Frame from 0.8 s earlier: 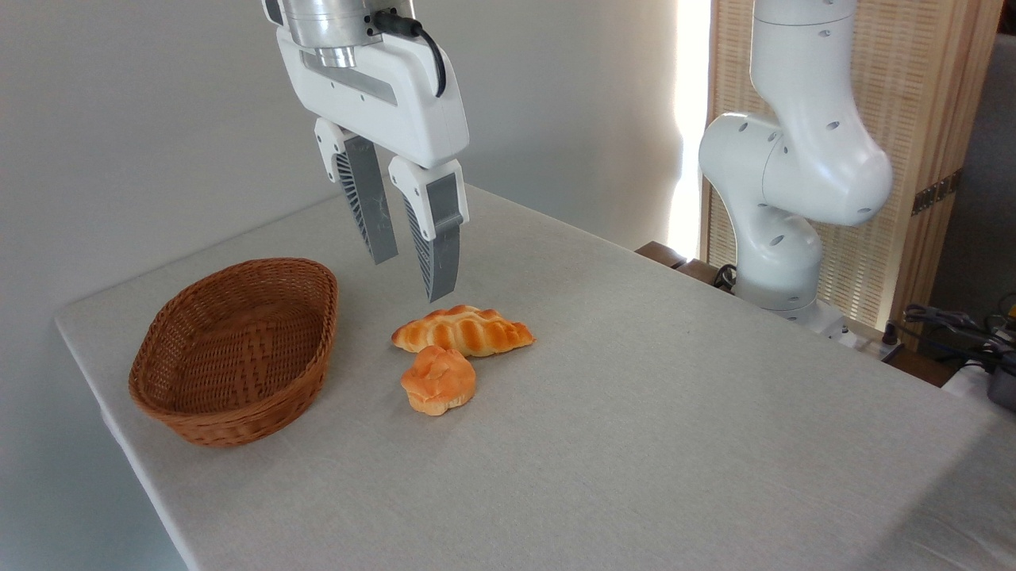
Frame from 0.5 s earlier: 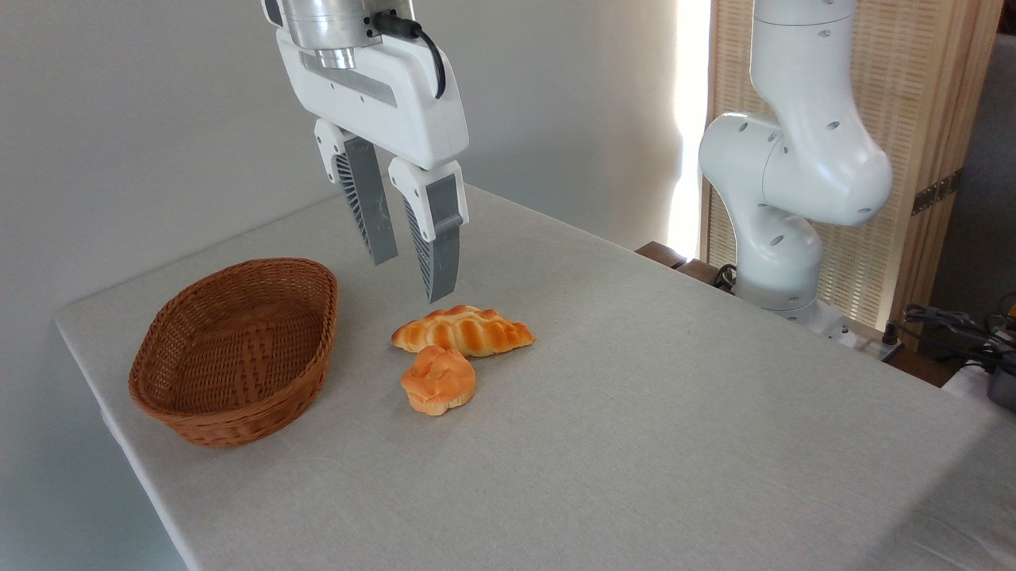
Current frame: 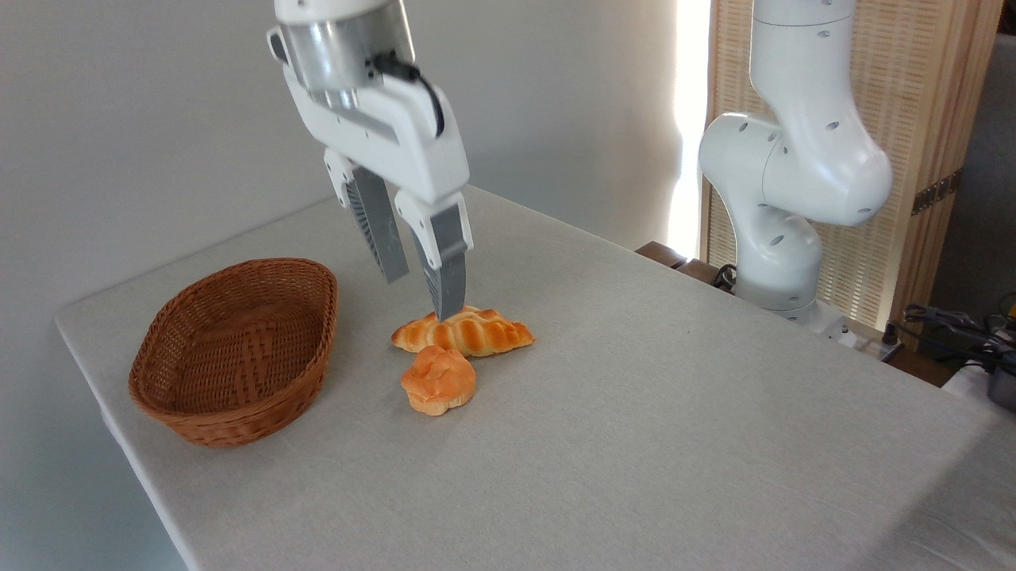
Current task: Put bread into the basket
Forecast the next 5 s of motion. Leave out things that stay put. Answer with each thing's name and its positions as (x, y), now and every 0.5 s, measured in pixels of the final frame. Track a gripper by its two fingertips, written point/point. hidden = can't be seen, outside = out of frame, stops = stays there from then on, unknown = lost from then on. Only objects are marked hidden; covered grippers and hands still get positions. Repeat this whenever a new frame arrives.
round orange bread roll: (438, 381) (438, 381) (438, 381) (438, 381) (439, 381) (438, 381) (433, 380) (394, 374) (309, 354) (219, 357) (219, 379)
white gripper with gray fingers: (398, 278)/(451, 317) (410, 319)/(449, 358) (422, 343)/(459, 382) (420, 342)/(456, 381) (420, 344)/(455, 383) (425, 355)/(453, 386) (427, 364)/(440, 378) (387, 354)/(392, 361) (302, 331)/(309, 338) (213, 332)/(222, 339) (213, 357)/(221, 365)

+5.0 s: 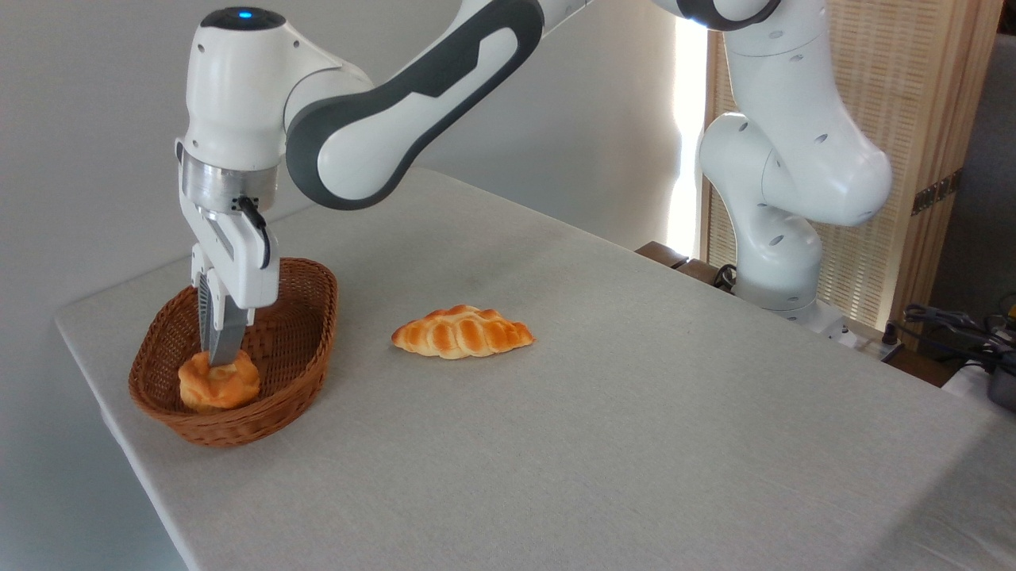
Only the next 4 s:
white gripper with gray fingers: (213, 357)/(221, 365) (218, 341)/(240, 375) (266, 299)/(298, 338) (332, 262)/(379, 298) (366, 259)/(423, 296) (387, 271)/(446, 308) stops

